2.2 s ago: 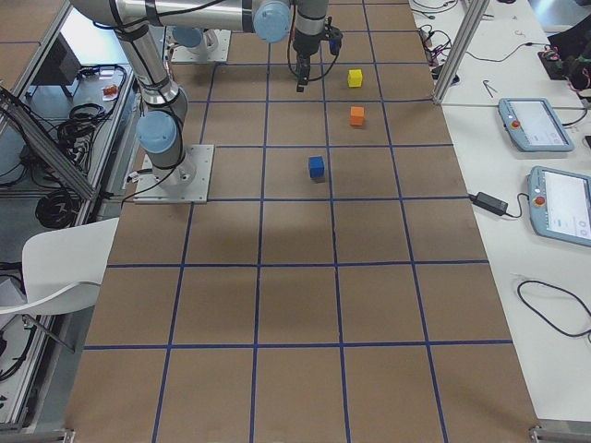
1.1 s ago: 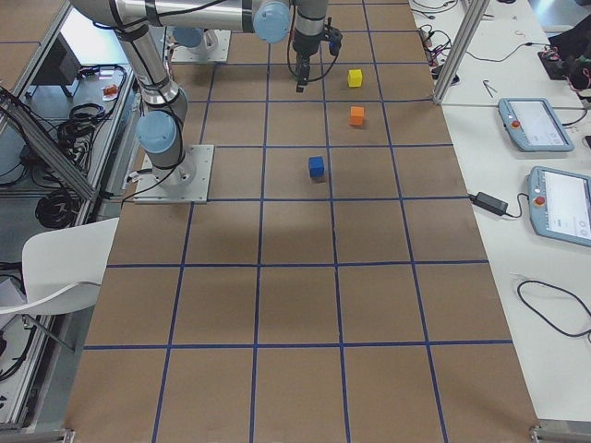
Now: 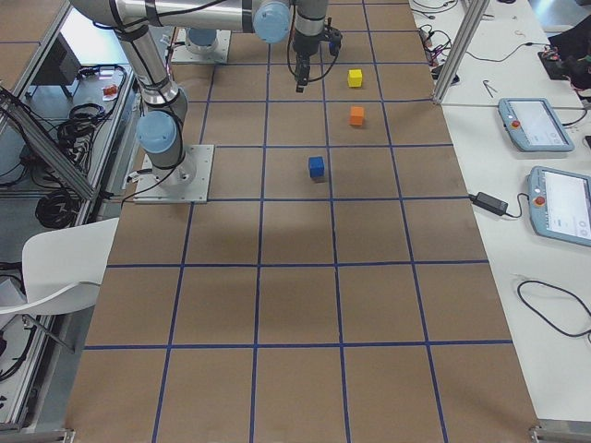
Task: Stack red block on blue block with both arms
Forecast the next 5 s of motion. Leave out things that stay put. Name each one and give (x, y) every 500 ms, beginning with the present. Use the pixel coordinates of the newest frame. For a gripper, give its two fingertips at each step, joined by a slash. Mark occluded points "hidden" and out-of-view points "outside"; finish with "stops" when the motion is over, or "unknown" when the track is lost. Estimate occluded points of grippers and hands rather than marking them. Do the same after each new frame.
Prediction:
red block: hidden hidden hidden hidden hidden hidden (308, 67) (307, 76) (303, 92) (302, 101) (303, 102)
robot's left gripper: (305, 4)/(301, 13) (303, 14)/(298, 24) (298, 23)/(293, 33) (300, 29)/(295, 37) (304, 25)/(301, 32) (311, 27)/(309, 34) (314, 48)/(314, 55) (307, 75)/(308, 83) (304, 91)/(305, 99) (304, 94)/(305, 103) (316, 65)/(318, 76)

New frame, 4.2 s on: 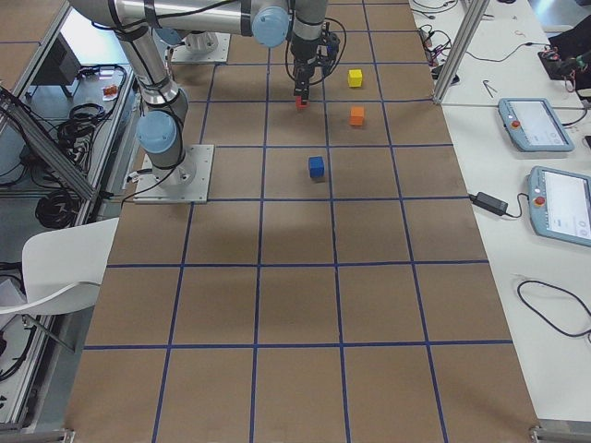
red block: (302, 100) (303, 101) (304, 103) (304, 103) (304, 103) (304, 103) (304, 103) (304, 103) (304, 103) (308, 98) (316, 114)
robot's left gripper: (303, 95)/(304, 103) (308, 84)/(309, 97) (320, 42)/(322, 54) outside outside stops
robot's right gripper: (296, 77)/(297, 95) (299, 77)/(301, 96) (301, 80)/(303, 98) (310, 77)/(315, 94) (311, 79)/(319, 94) (307, 87)/(316, 101) (301, 89)/(309, 105) (301, 93)/(309, 108) (304, 98)/(309, 108) (308, 93)/(313, 102) (328, 87)/(332, 97)

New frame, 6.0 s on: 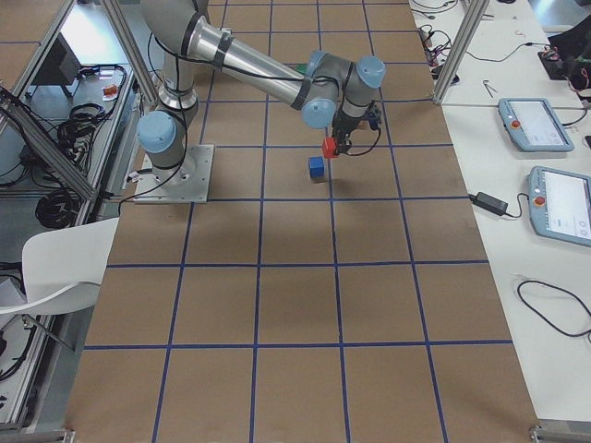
red block: (331, 148) (325, 150) (320, 152) (317, 154) stops
robot's right gripper: (333, 141)/(336, 153) (326, 144)/(329, 156) (322, 147)/(325, 158) (321, 148)/(323, 159) (317, 149)/(320, 161) (318, 150)/(320, 161) (317, 150)/(320, 162) (317, 146)/(320, 165) (322, 140)/(326, 160) (326, 108)/(328, 127) (321, 80)/(323, 98)

